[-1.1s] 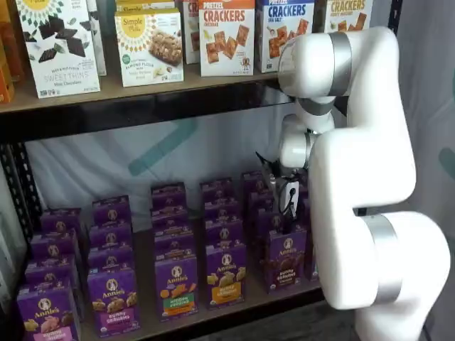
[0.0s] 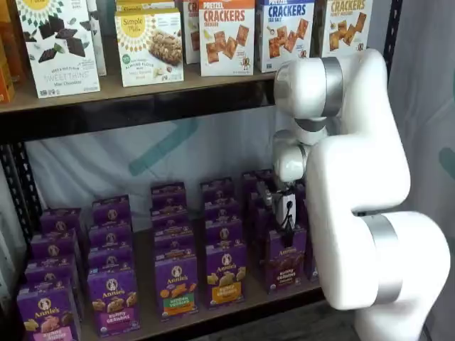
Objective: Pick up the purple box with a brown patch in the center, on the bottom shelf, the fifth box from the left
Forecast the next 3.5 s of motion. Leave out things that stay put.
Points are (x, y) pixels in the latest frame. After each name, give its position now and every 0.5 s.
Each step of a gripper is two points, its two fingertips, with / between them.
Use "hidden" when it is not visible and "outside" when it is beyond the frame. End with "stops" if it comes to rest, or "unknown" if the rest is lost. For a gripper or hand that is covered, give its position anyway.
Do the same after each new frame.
purple chocolate Bunny Grahams box: (285, 259) (285, 259) (285, 259) (285, 259) (286, 259) (284, 264) (280, 271) (278, 280)
robot gripper: (287, 247)/(279, 234) (286, 248)/(280, 236) (285, 249)/(280, 239) (285, 250)/(281, 241) (285, 250)/(282, 242) (284, 253)/(281, 244) (282, 259)/(279, 251) (280, 269)/(277, 260)

